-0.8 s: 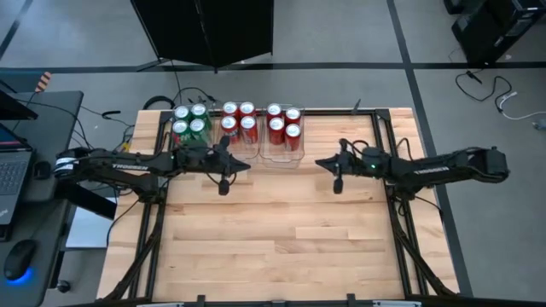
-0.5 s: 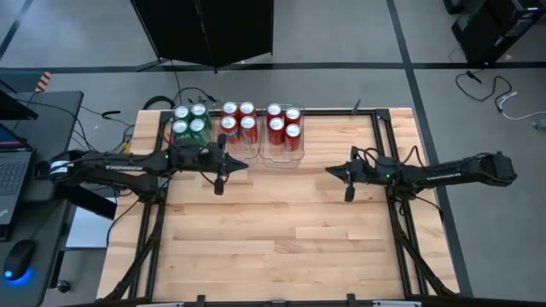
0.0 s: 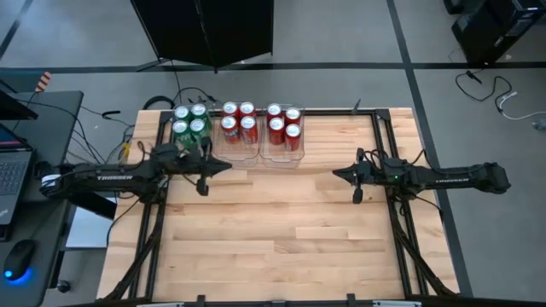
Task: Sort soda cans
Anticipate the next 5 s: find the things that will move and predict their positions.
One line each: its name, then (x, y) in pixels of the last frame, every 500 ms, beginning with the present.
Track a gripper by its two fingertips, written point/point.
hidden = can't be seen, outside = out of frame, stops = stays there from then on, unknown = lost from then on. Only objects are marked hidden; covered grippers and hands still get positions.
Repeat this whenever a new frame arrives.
robot's left gripper: (233, 165)/(233, 165) (220, 167)/(220, 167) (213, 167)/(213, 167) stops
robot's right gripper: (332, 173)/(332, 173) (335, 171)/(335, 171) (337, 173)/(337, 173) (338, 164)/(338, 164) stops

